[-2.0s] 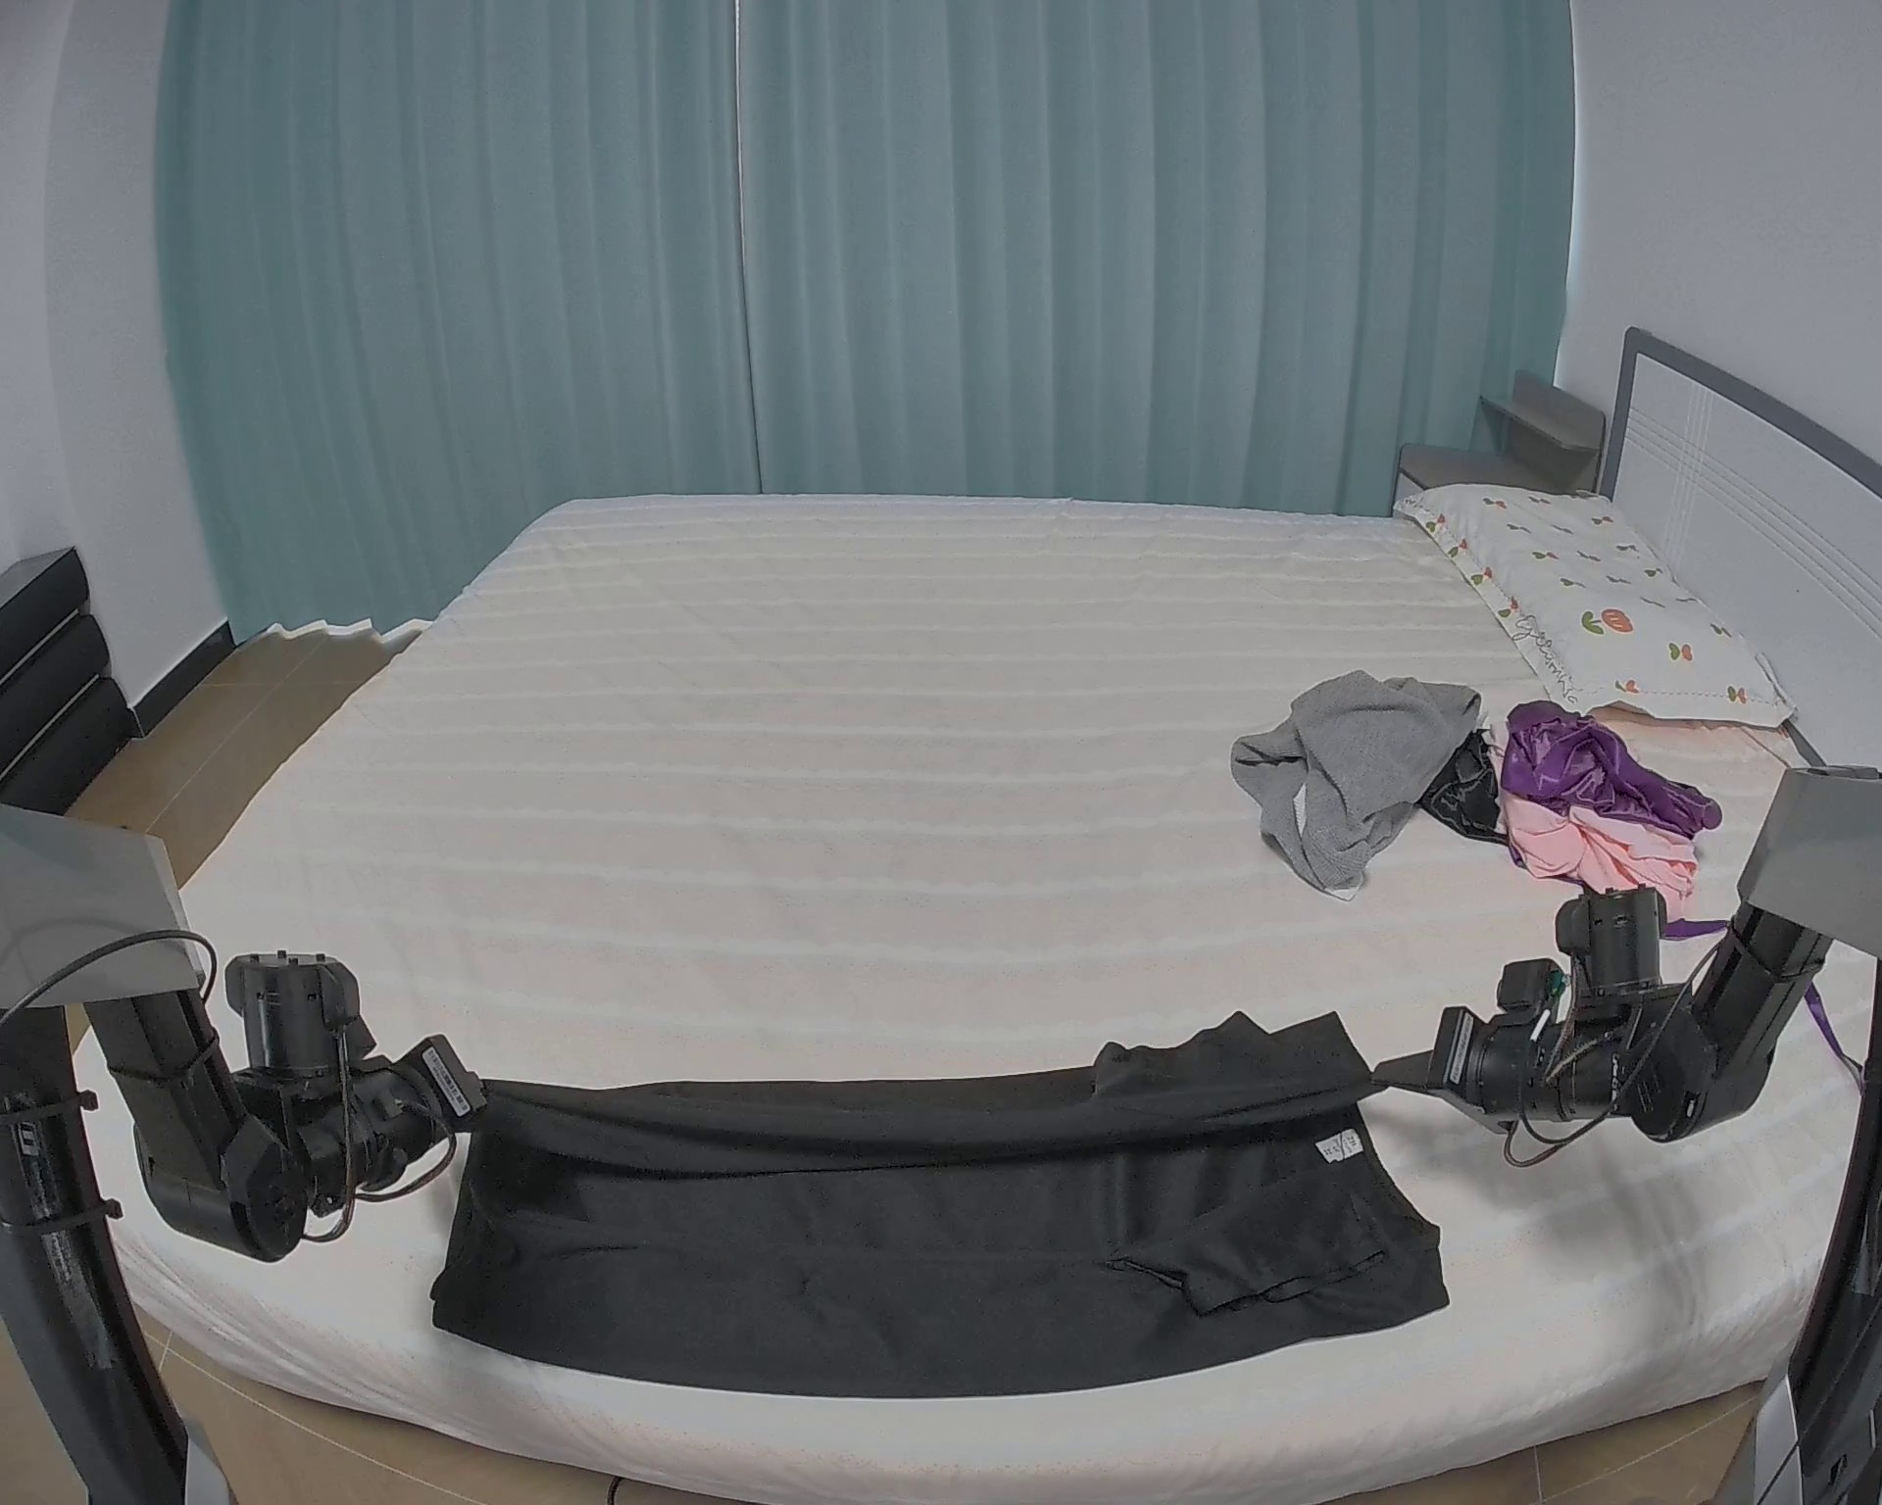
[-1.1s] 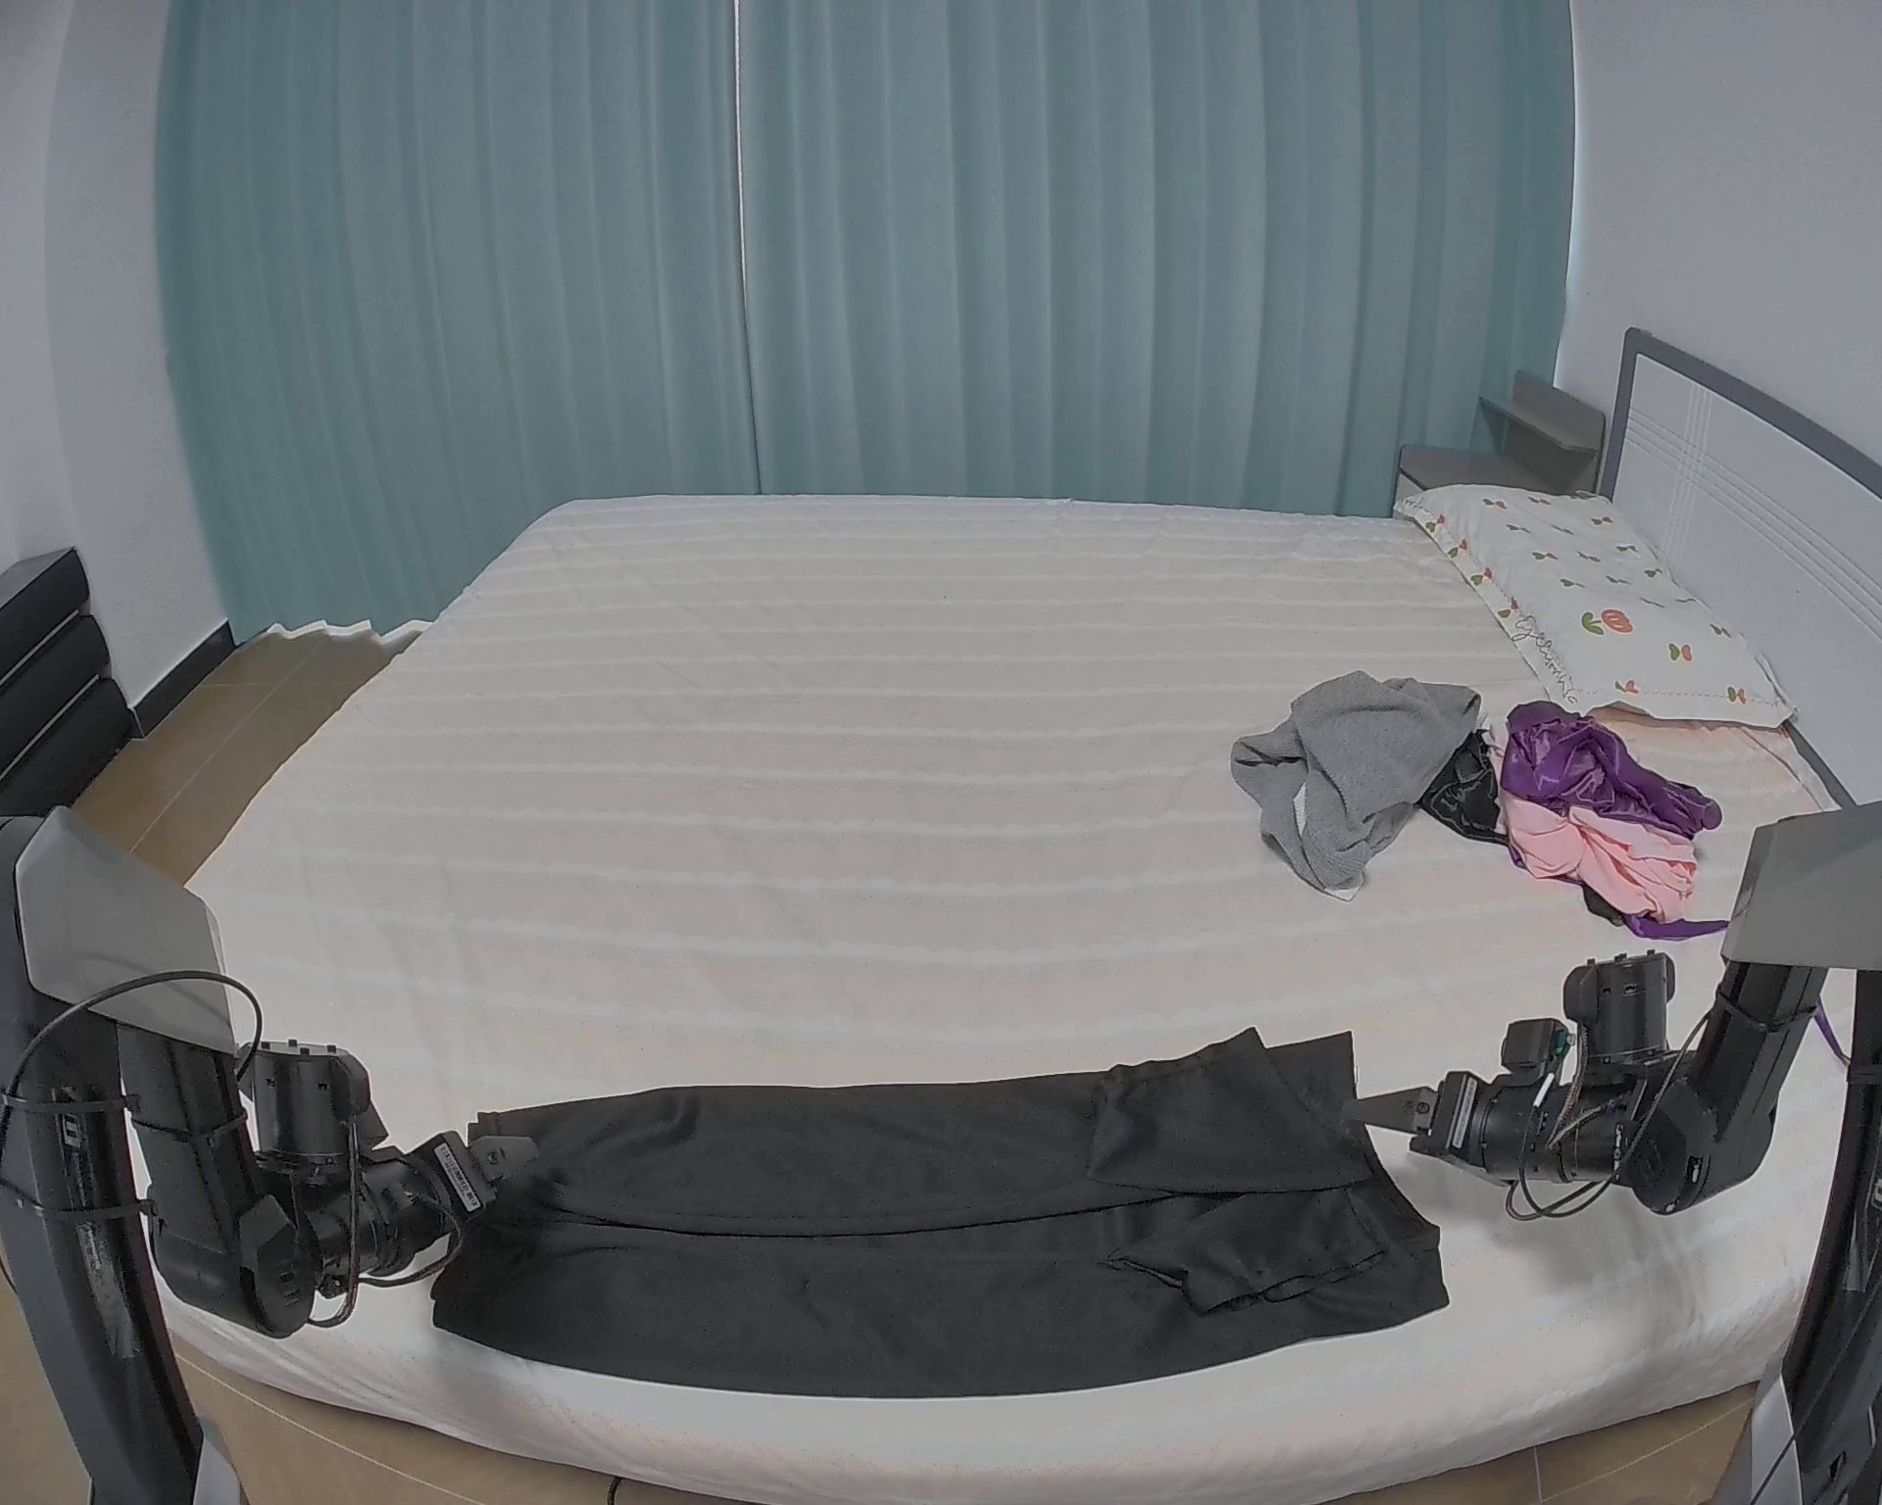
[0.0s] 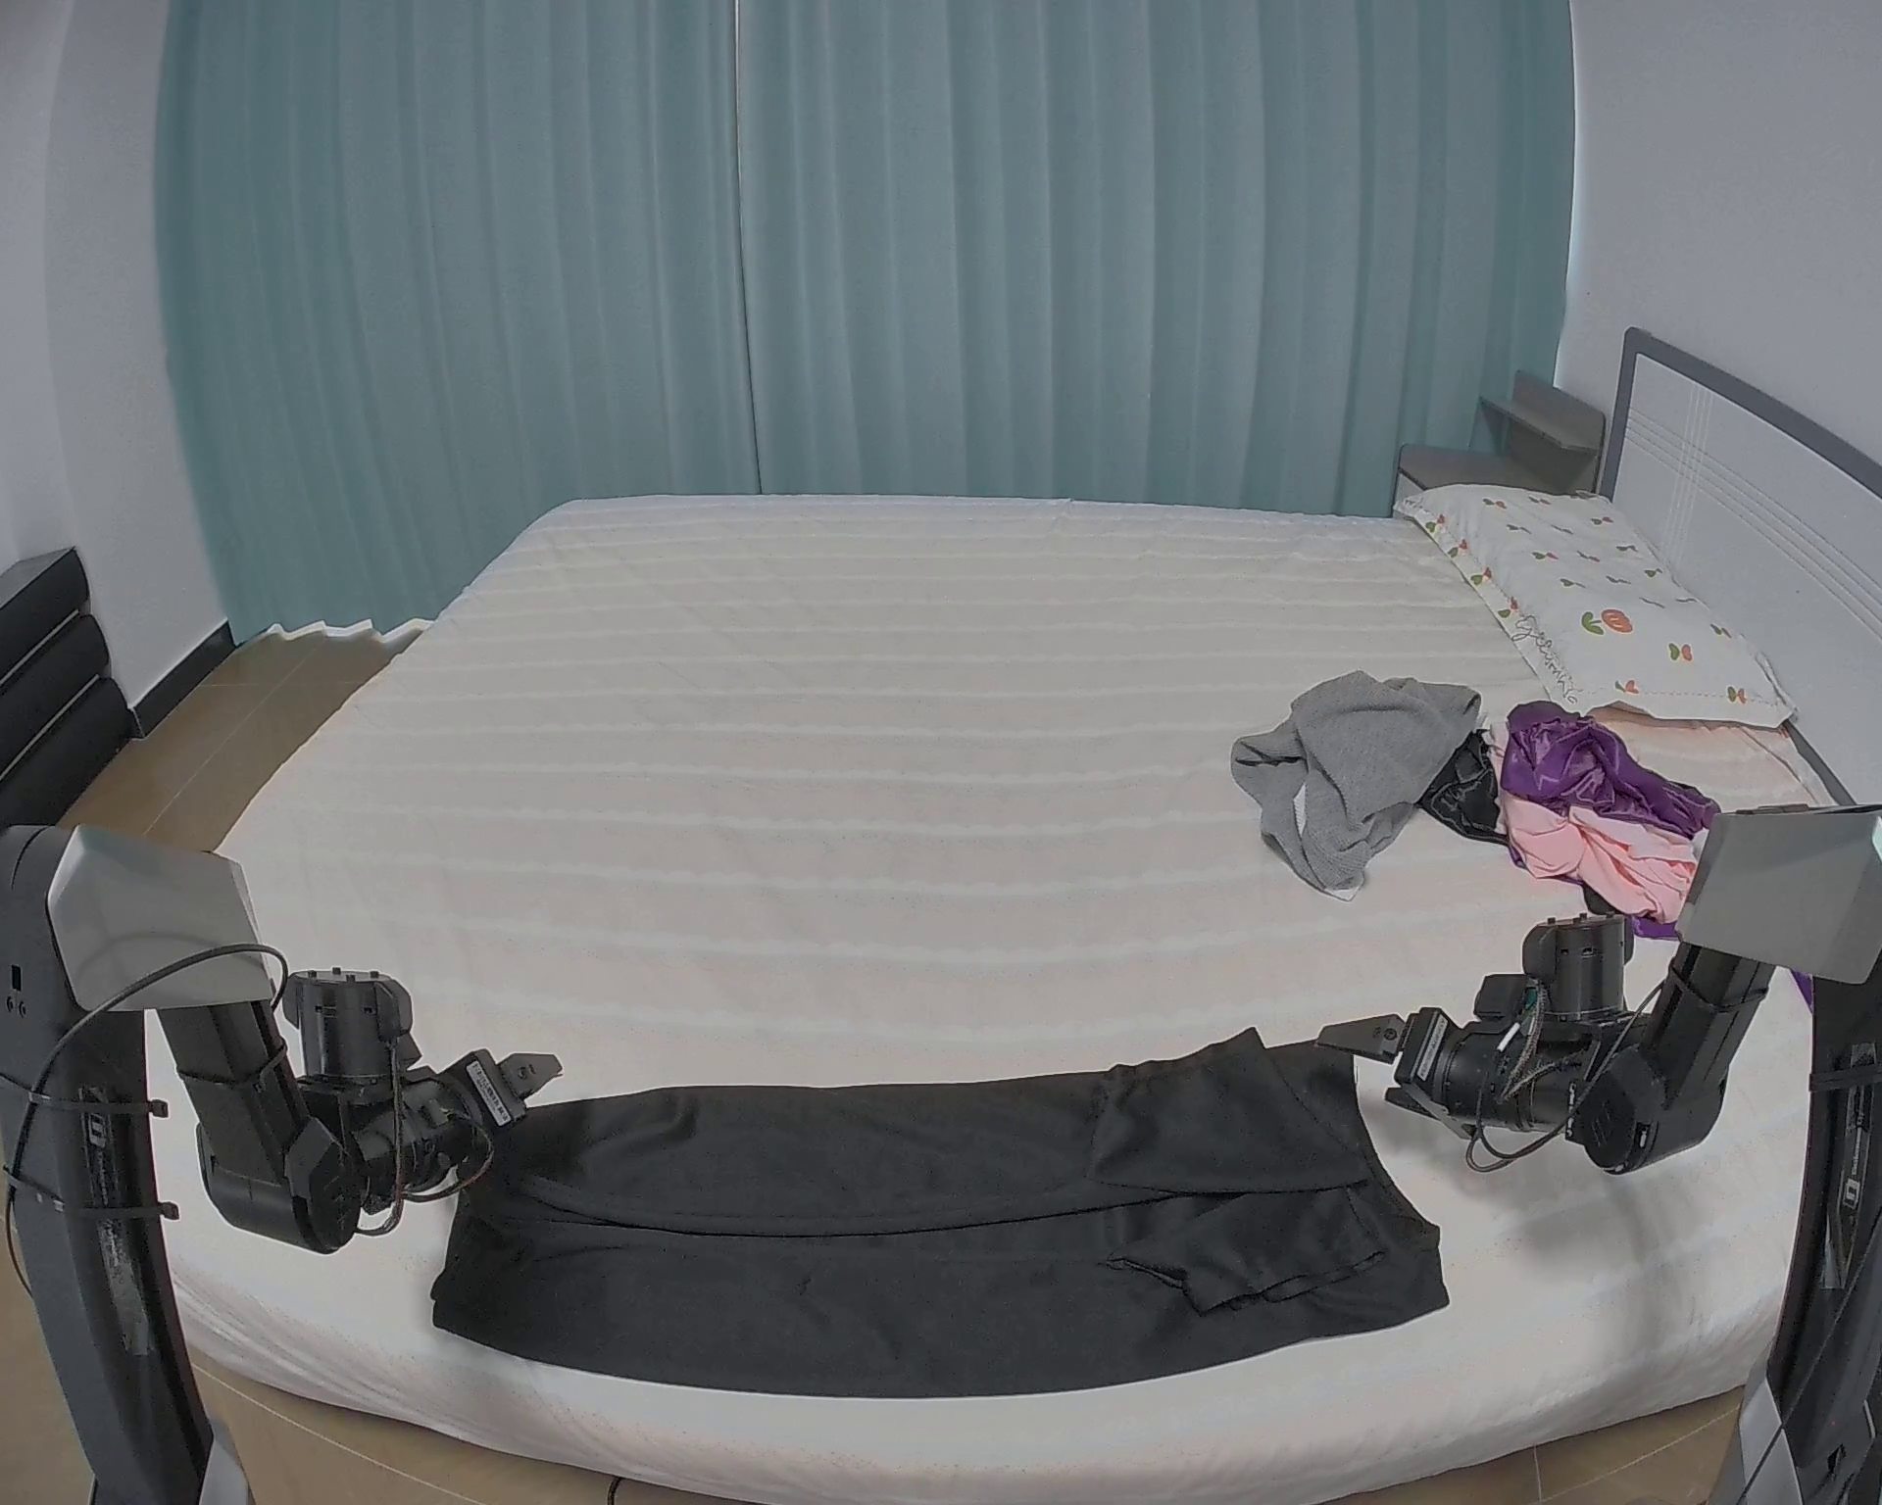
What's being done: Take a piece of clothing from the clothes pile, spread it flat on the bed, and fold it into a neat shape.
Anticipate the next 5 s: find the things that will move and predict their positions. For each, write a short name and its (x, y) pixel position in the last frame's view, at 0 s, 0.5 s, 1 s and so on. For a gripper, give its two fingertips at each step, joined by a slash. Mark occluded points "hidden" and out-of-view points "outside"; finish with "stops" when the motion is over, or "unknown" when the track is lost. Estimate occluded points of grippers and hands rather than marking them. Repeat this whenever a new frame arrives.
black garment: (950, 1220) (950, 1223) (947, 1223) (949, 1220) (949, 1217) (947, 1219) (949, 1178) (953, 1132) stops
robot's left gripper: (465, 1122)/(553, 1067) (472, 1114)/(477, 1111) (477, 1103)/(482, 1099) (484, 1096)/(488, 1092) (483, 1093)/(488, 1089) (439, 1122)/(510, 1045) (425, 1153)/(495, 1071) (436, 1223)/(512, 1143) (450, 1174)/(508, 1127) (455, 1216)/(460, 1212) (419, 1237)/(486, 1188)
robot's right gripper: (1324, 1039)/(1390, 1094) (1326, 1042)/(1395, 1097) (1307, 1027)/(1377, 1079) (1326, 1044)/(1336, 1051) (1347, 1020)/(1351, 1024) (1328, 982)/(1376, 1056) (1352, 982)/(1393, 1059) stops

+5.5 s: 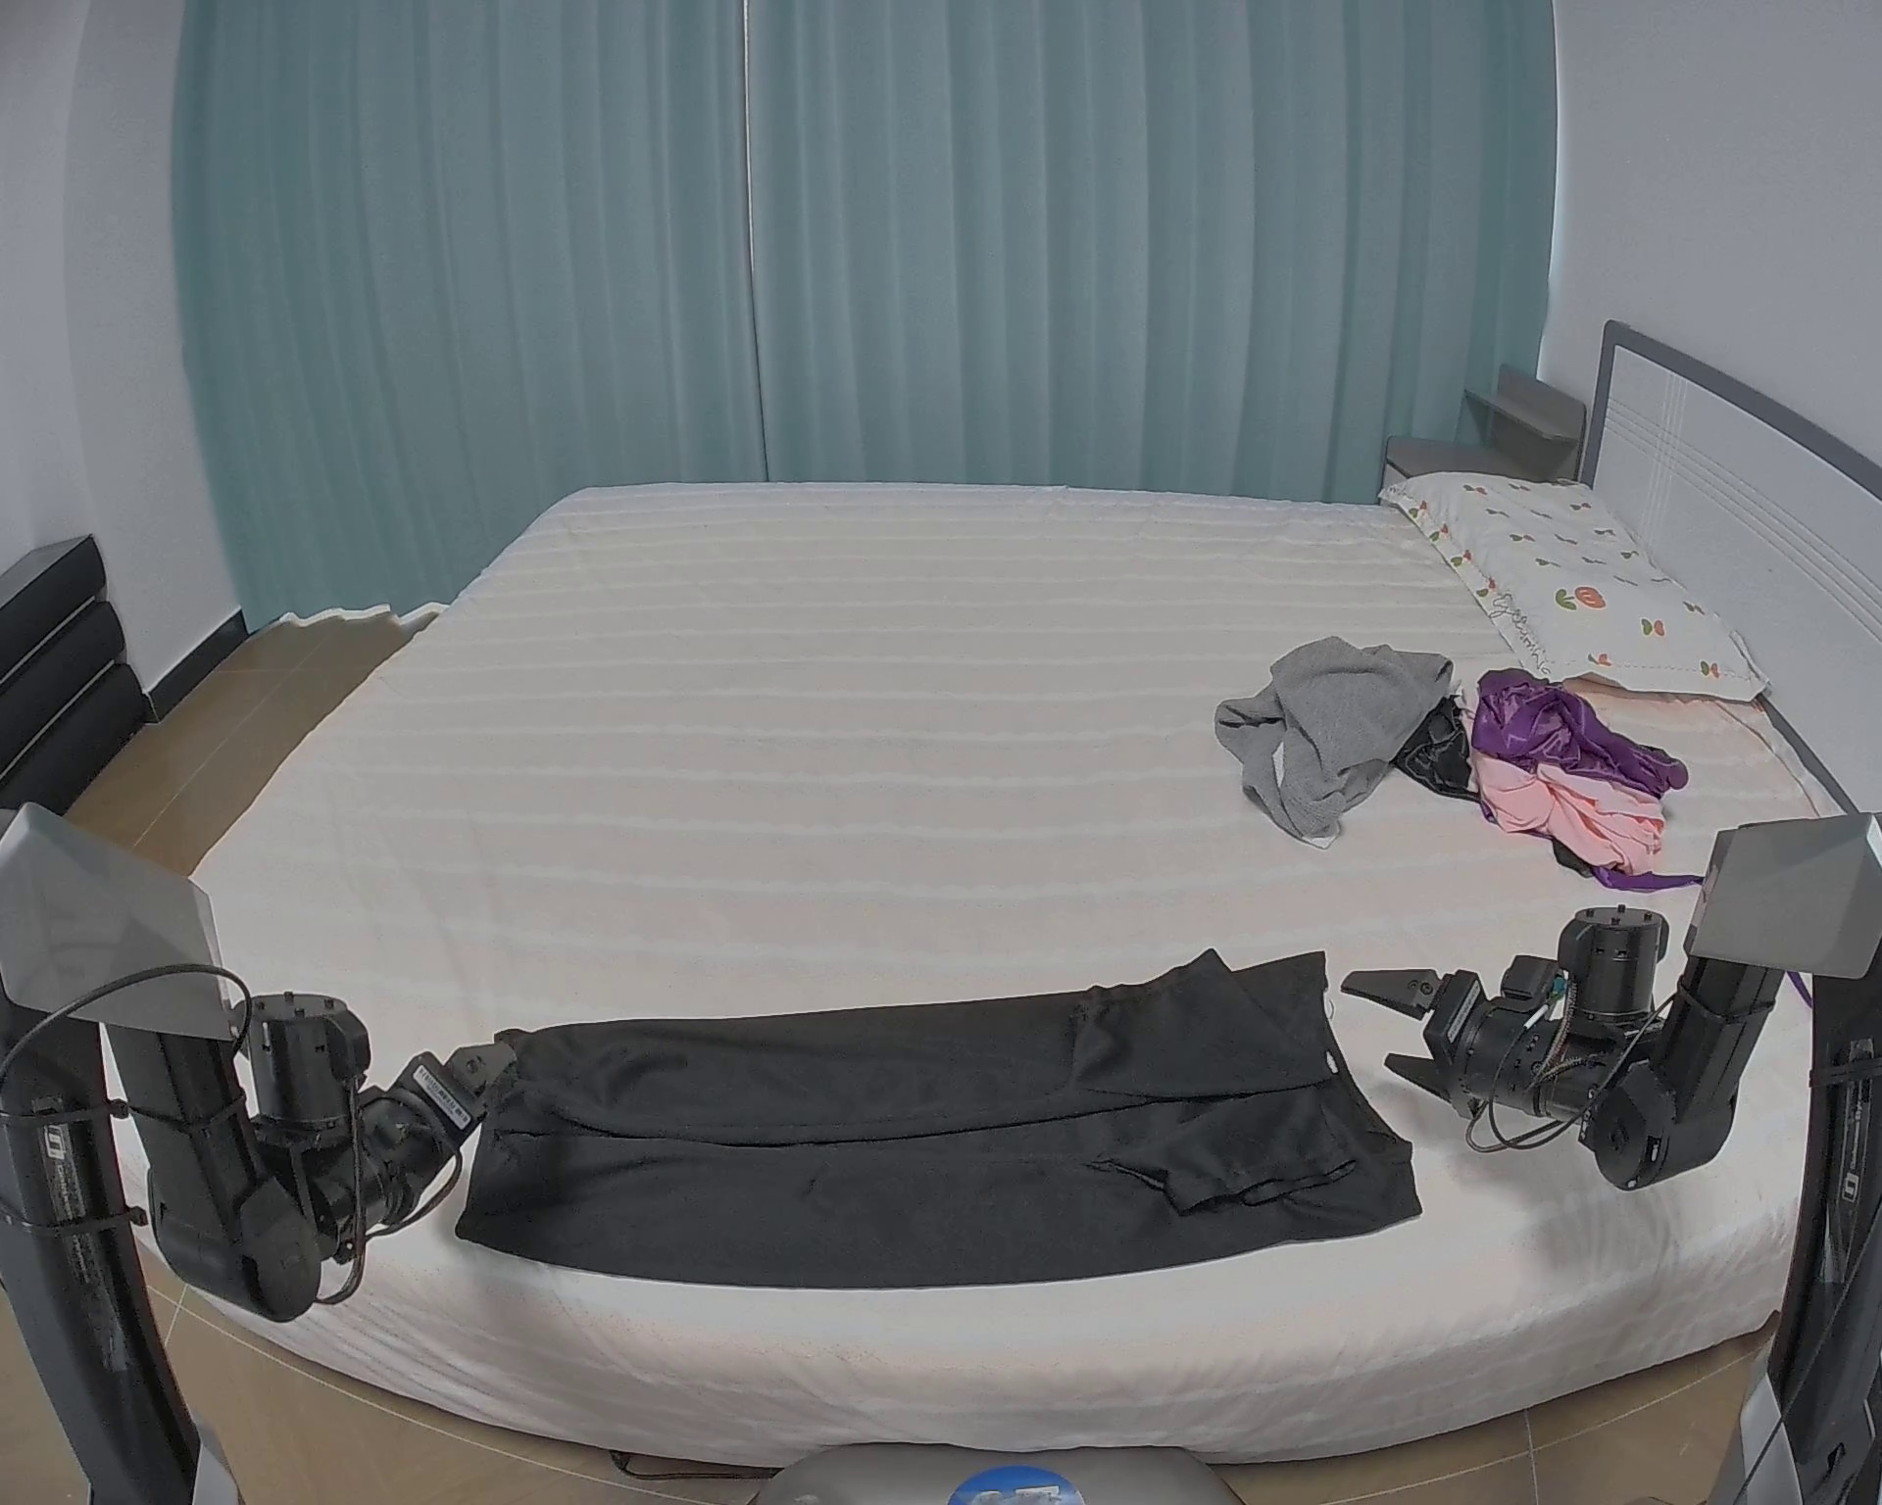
black garment: (953, 1132) (953, 1132) (953, 1132) (953, 1132) (953, 1132) (953, 1132) (951, 1130) (949, 1128) (947, 1126) (937, 1099) (926, 1073)
robot's left gripper: (433, 1141)/(504, 1057) (480, 1097)/(549, 1016) (491, 1071)/(495, 1065) (485, 1053)/(489, 1048) (485, 1049)/(490, 1044) (485, 1049)/(489, 1044) (485, 1049)/(489, 1043) (485, 1048)/(489, 1043) (480, 996)/(484, 990) (485, 903)/(488, 897) (467, 880)/(470, 874)
robot's right gripper: (1348, 985)/(1390, 1060) (1345, 987)/(1388, 1061) (1347, 981)/(1398, 1059) (1290, 997)/(1356, 1079) (1280, 1002)/(1353, 1079) (1265, 1002)/(1339, 1077) (1258, 1003)/(1332, 1074) (1294, 1037)/(1299, 1042) (1300, 960)/(1305, 966) (1306, 856)/(1310, 862) (1297, 856)/(1301, 862)

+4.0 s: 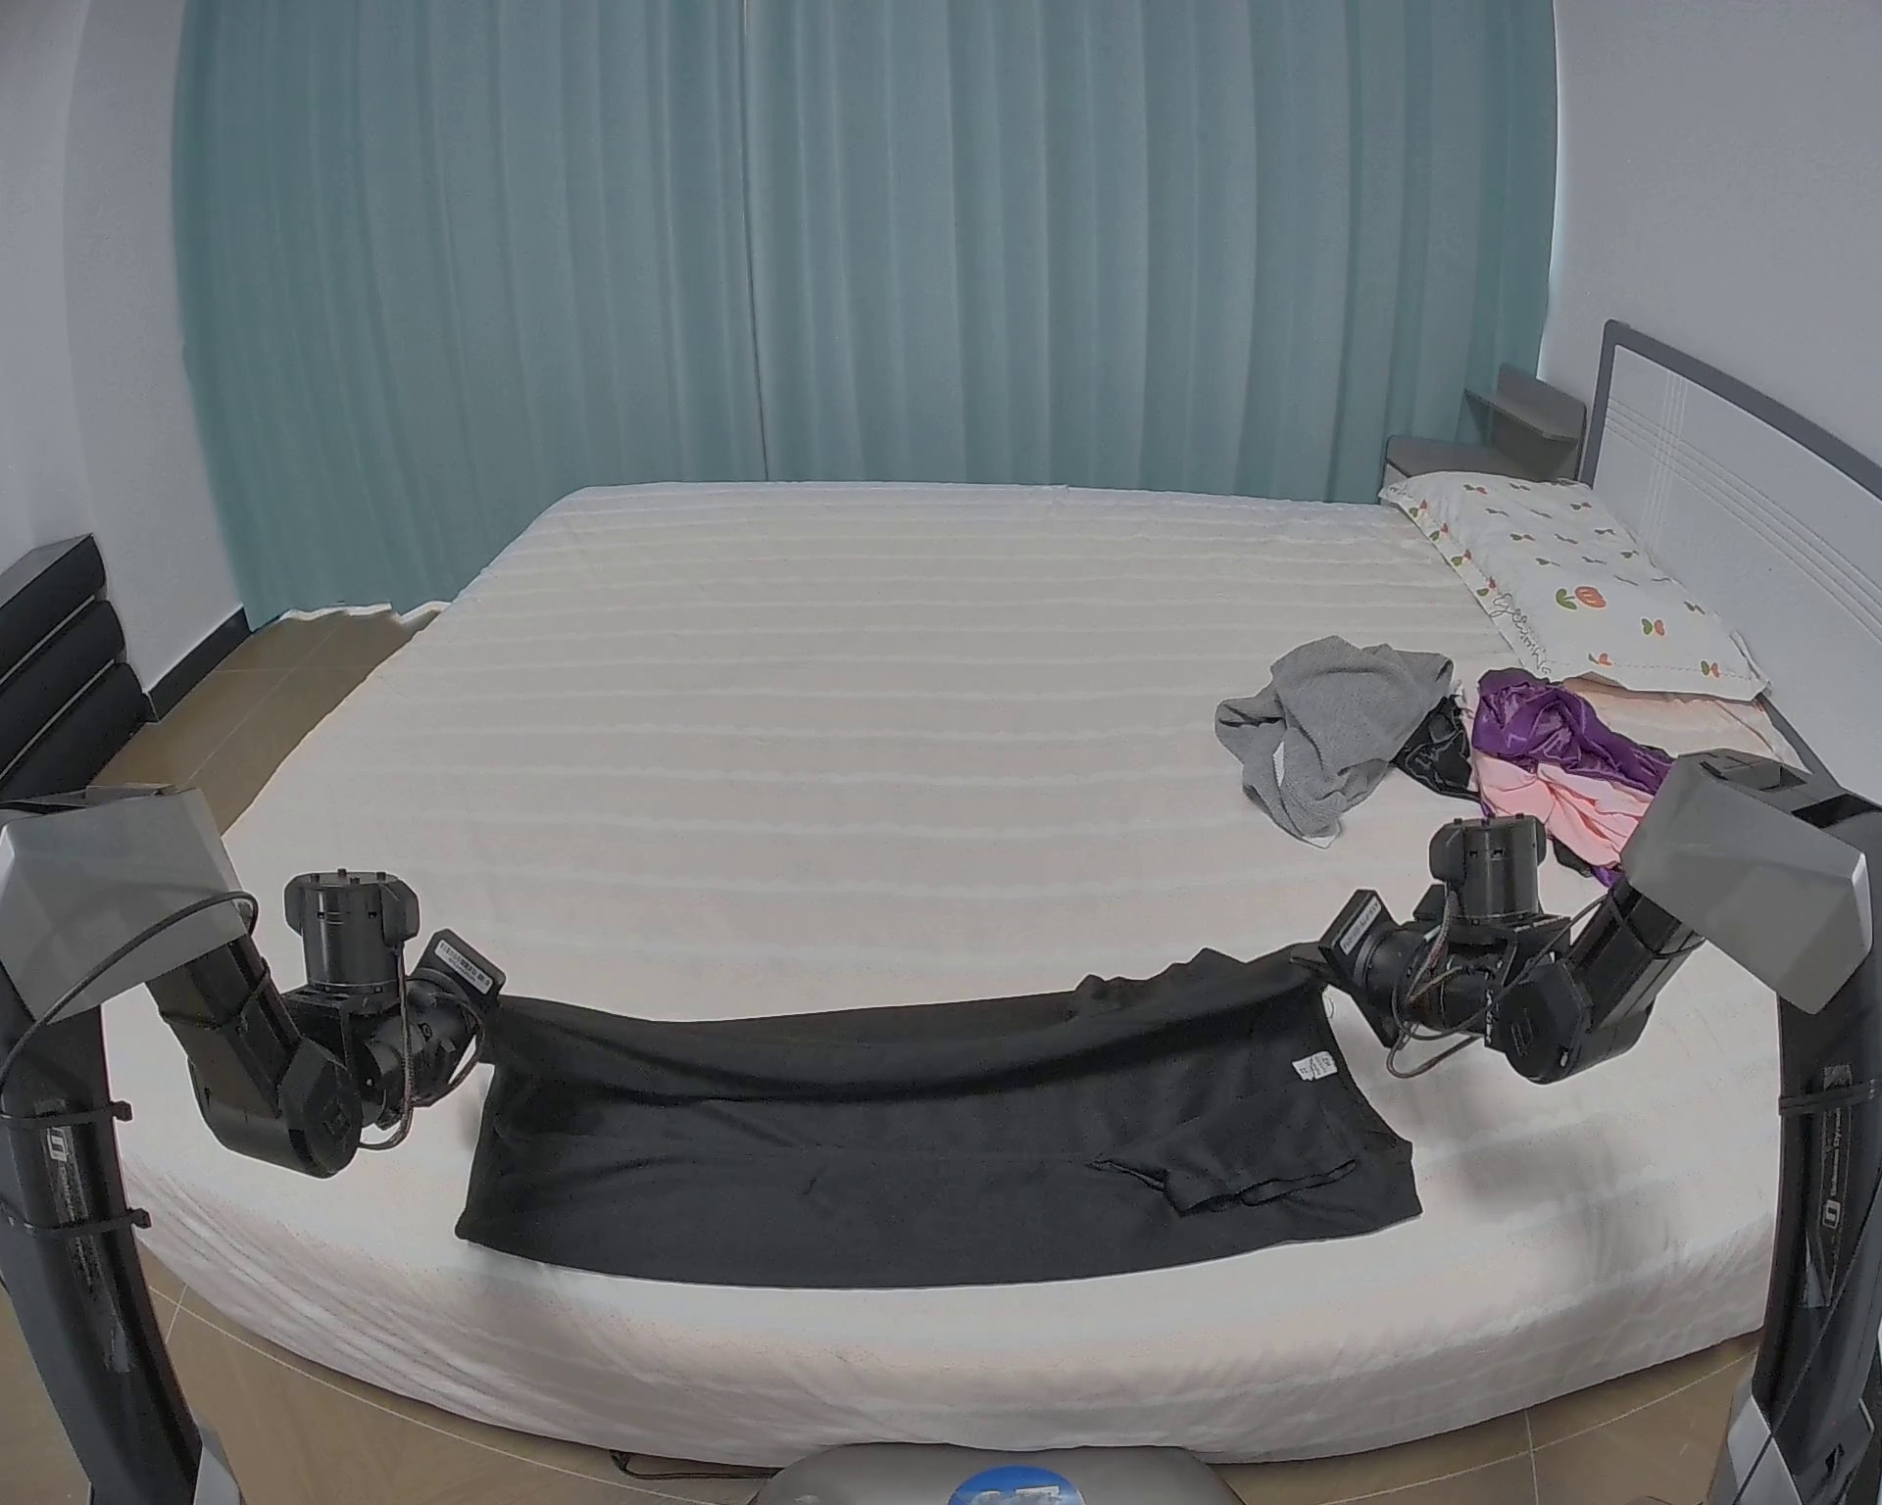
black garment: (947, 1126) (937, 1099) (926, 1073) (928, 1079) (929, 1085) (944, 1129) stops
robot's left gripper: (480, 996)/(484, 990) (485, 903)/(488, 897) (467, 880)/(470, 874) (456, 854)/(458, 848) (459, 893)/(462, 887) (466, 1000)/(469, 994) (474, 1092)/(481, 1084) (442, 1085)/(507, 1008) (480, 1047)/(556, 980) (501, 1015)/(506, 1011) (496, 1000)/(500, 996)
robot's right gripper: (1300, 960)/(1305, 966) (1306, 856)/(1310, 862) (1297, 856)/(1301, 862) (1300, 818)/(1304, 824) (1302, 892)/(1306, 898) (1314, 995)/(1319, 1000) (1314, 1049)/(1327, 1059) (1310, 948)/(1373, 1022) (1293, 927)/(1355, 1000) stops

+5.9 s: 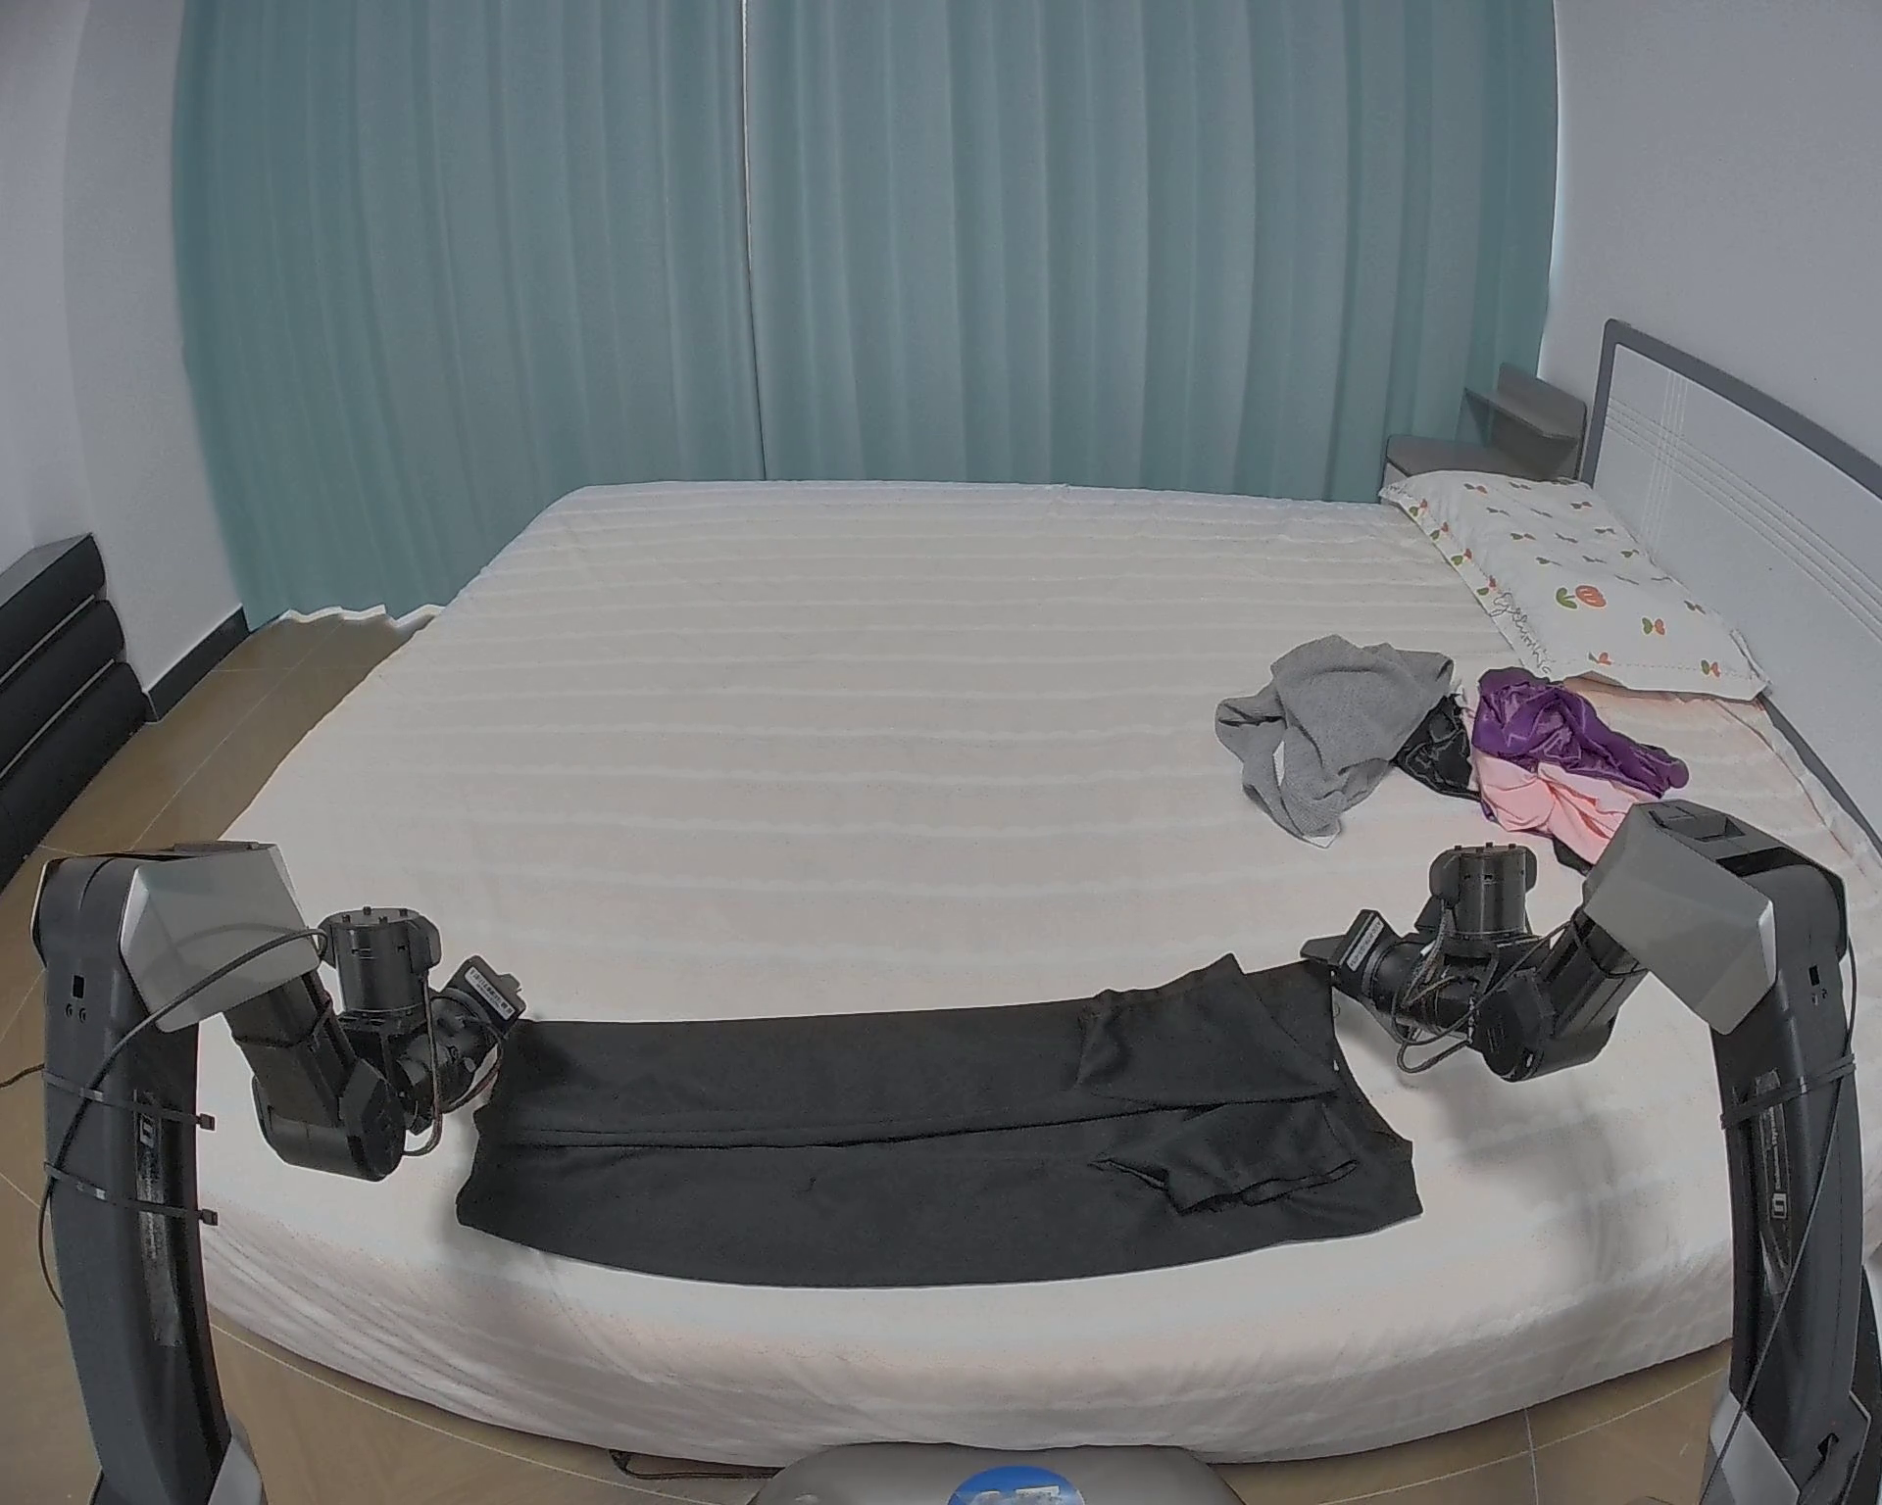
black garment: (950, 1132) (950, 1132) (950, 1132) (950, 1132) (950, 1132) (950, 1131) (950, 1112) (950, 1070) stops
robot's left gripper: (485, 1018)/(512, 987) (461, 1044)/(517, 957) (456, 1040)/(512, 952) (455, 1038)/(511, 950) (449, 1042)/(505, 953) (435, 1050)/(492, 957) (440, 1147)/(502, 1053) (457, 1182)/(536, 1104) (484, 1159)/(505, 1140) (472, 1179)/(476, 1175) (453, 1182)/(484, 1151)
robot's right gripper: (1311, 952)/(1337, 980) (1266, 919)/(1325, 984) (1244, 981)/(1314, 1028) (1288, 1032)/(1293, 1035) (1315, 1041)/(1319, 1044) (1288, 991)/(1352, 1054) (1313, 1021)/(1378, 1095) (1304, 1051)/(1365, 1124) (1303, 1056)/(1365, 1129) (1306, 1064)/(1369, 1137) (1281, 1057)/(1348, 1137)

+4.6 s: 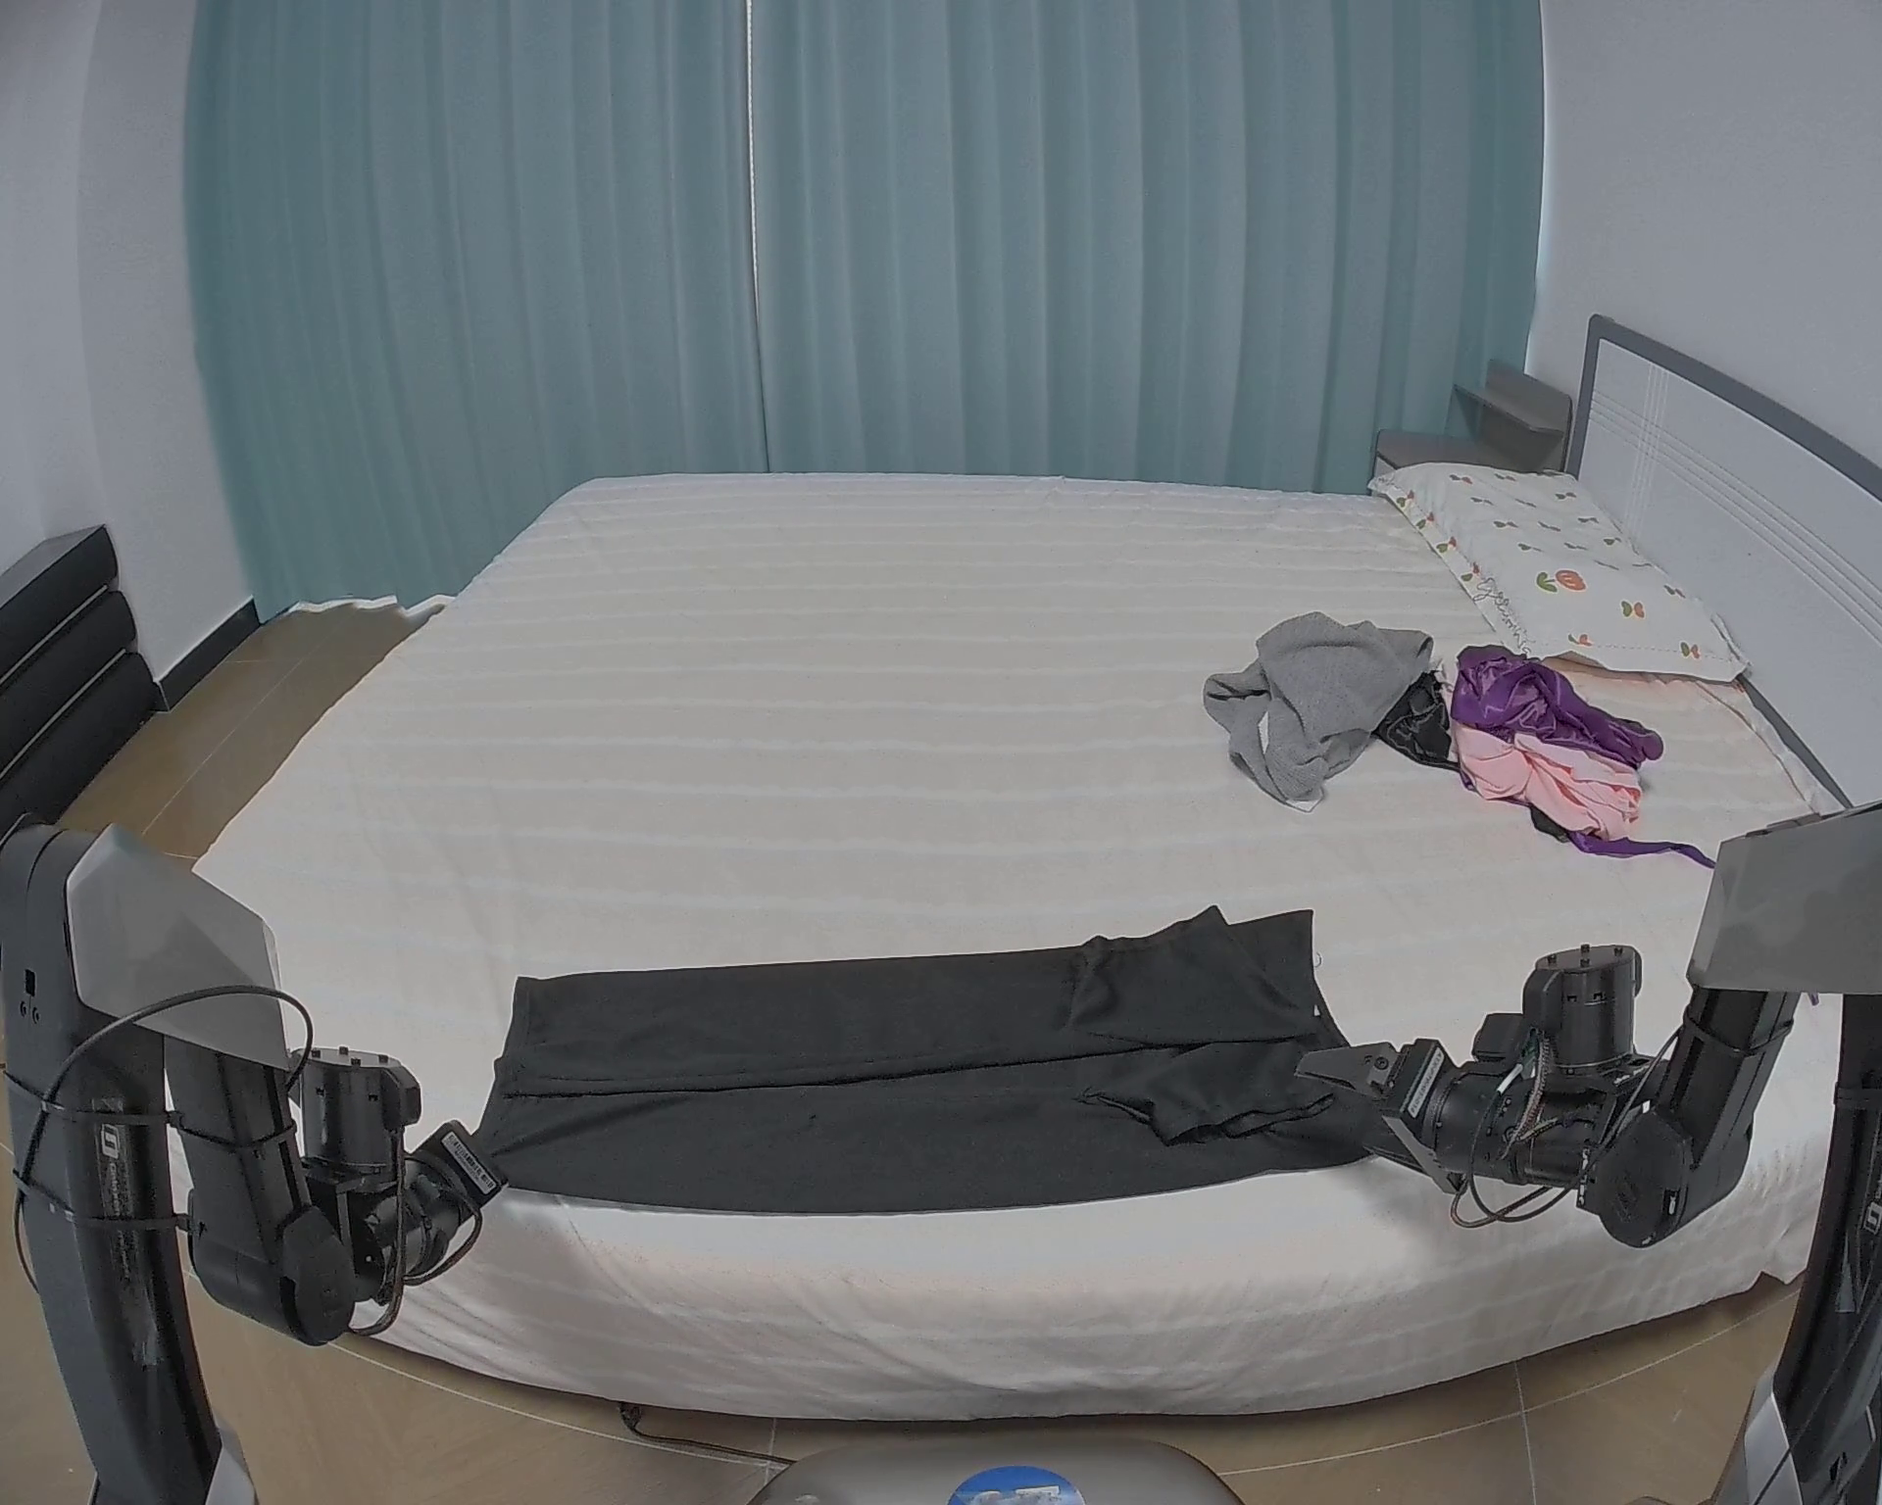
robot's left gripper: (467, 1175)/(471, 1172) (440, 1194)/(501, 1132) (438, 1183)/(511, 1099) stops
robot's right gripper: (1305, 1067)/(1368, 1139) (1269, 1049)/(1336, 1132) (1198, 1045)/(1278, 1121) (1177, 1049)/(1263, 1122) (1237, 1091)/(1242, 1096) (1247, 1108)/(1261, 1121) (1265, 1013)/(1341, 1094) (1249, 1014)/(1324, 1091) (1230, 1051)/(1311, 1121) (1227, 1031)/(1309, 1100) (1278, 992)/(1348, 1072)

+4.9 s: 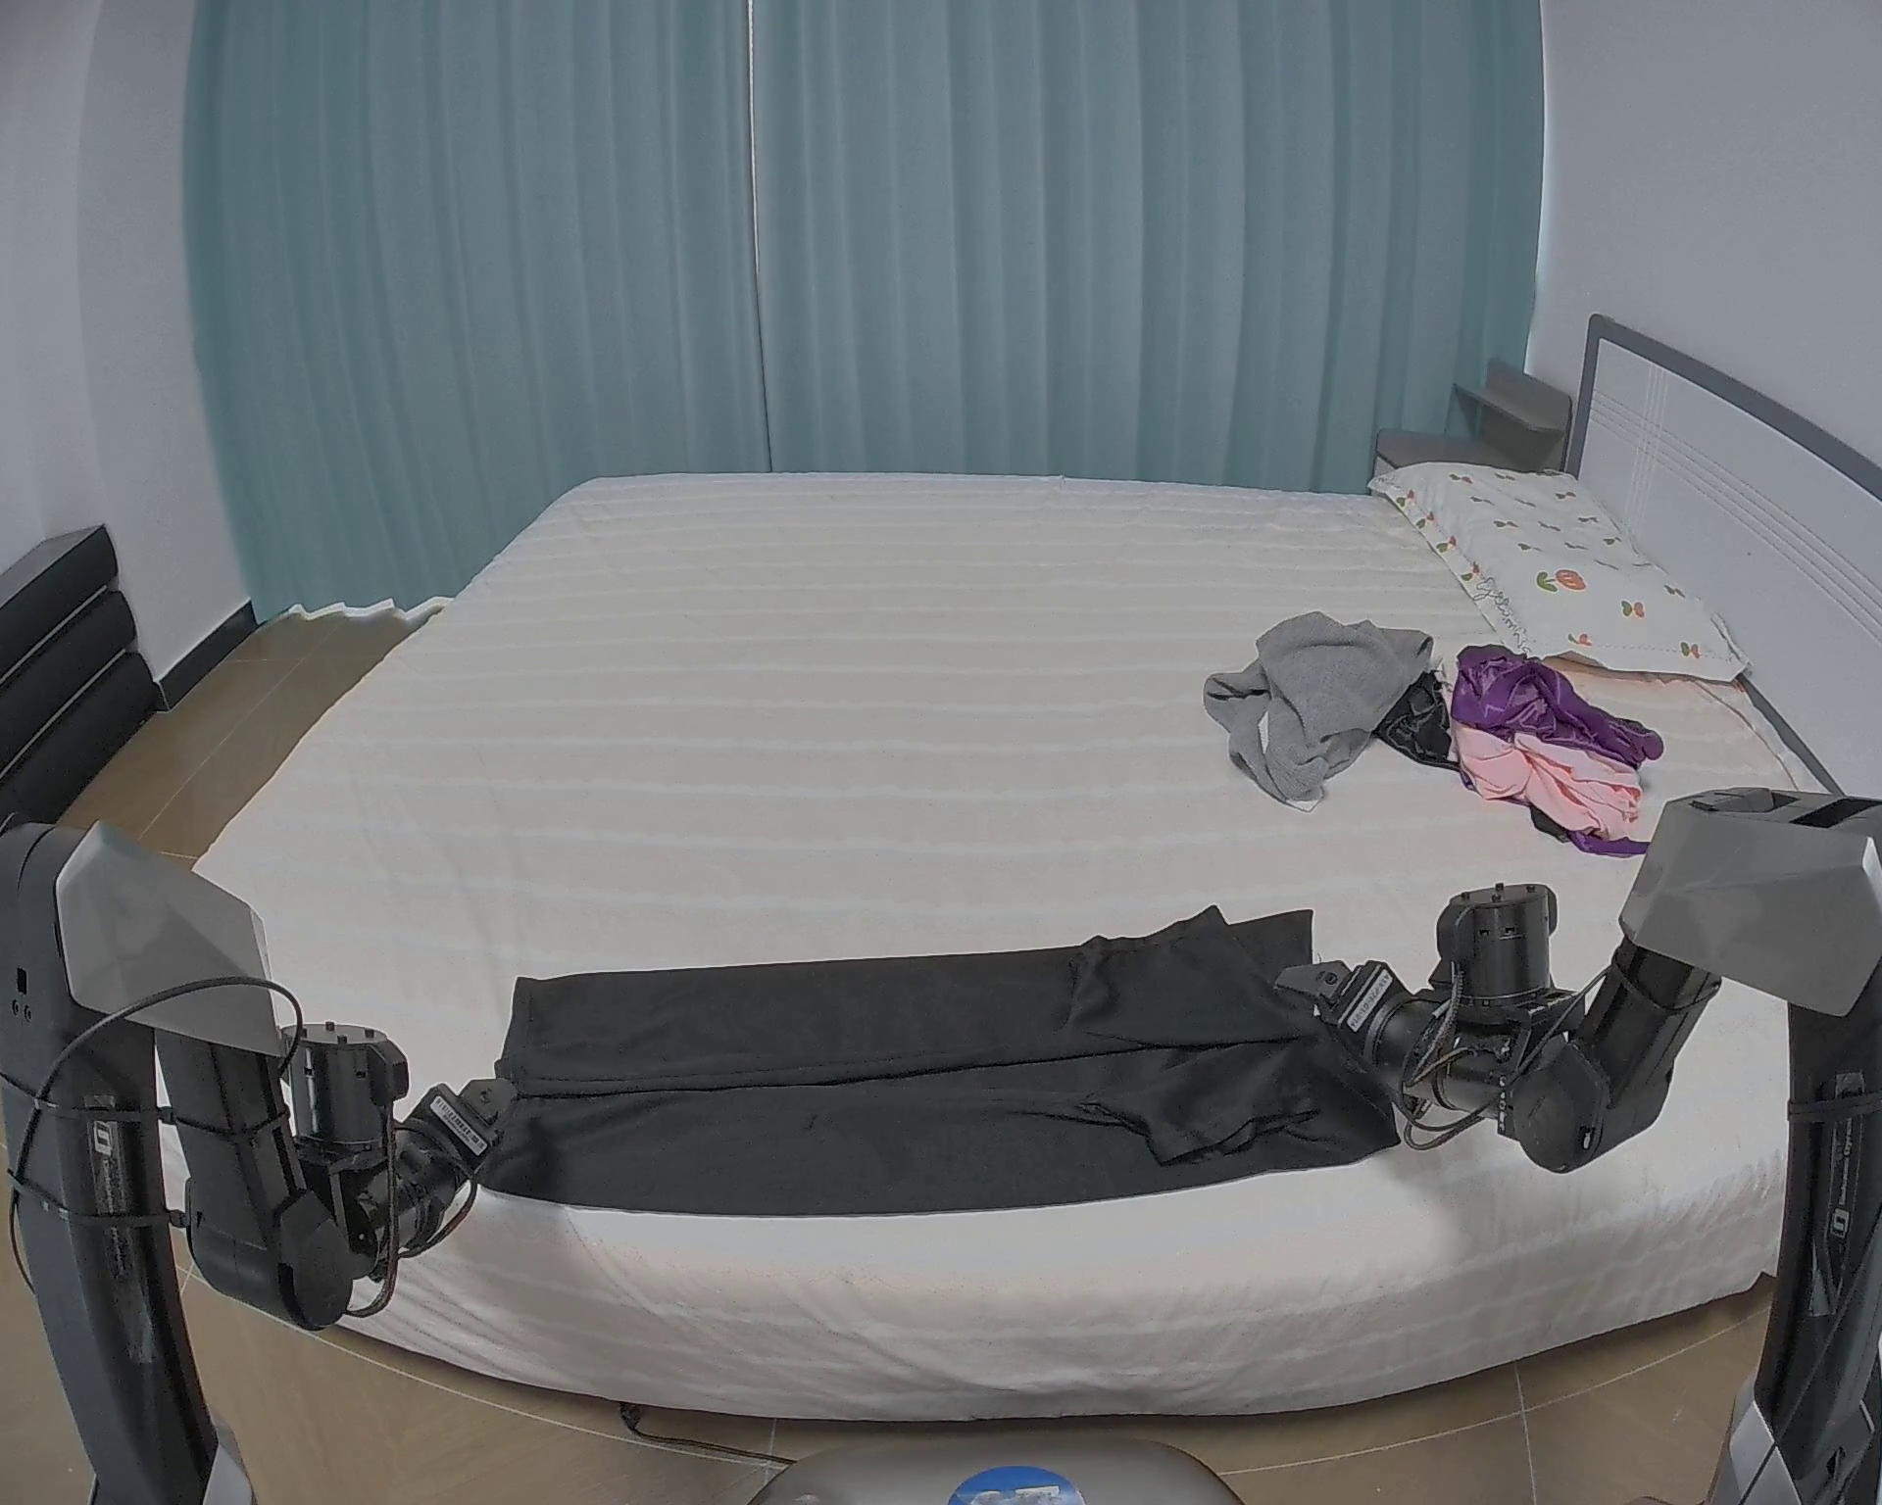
black garment: (950, 1073) (950, 1073) (950, 1073) (950, 1073) (950, 1073) (950, 1073) (949, 1087) (948, 1121) stops
robot's left gripper: (434, 1177)/(505, 1093) (432, 1177)/(503, 1093) (433, 1176)/(504, 1092) (434, 1176)/(506, 1092) (434, 1176)/(506, 1092) (431, 1166)/(502, 1082) (433, 1157)/(504, 1071) (458, 1135)/(527, 1050) (466, 1103)/(539, 1022) (489, 1059)/(568, 1002) (502, 1016)/(507, 1013)
robot's right gripper: (1284, 983)/(1355, 1062) (1255, 1031)/(1328, 1104) (1242, 1055)/(1316, 1113) (1300, 1084)/(1304, 1088) (1343, 1096)/(1348, 1100) (1316, 1089)/(1386, 1144) (1342, 1001)/(1401, 1087) (1347, 993)/(1398, 1085) (1345, 996)/(1396, 1088) stops

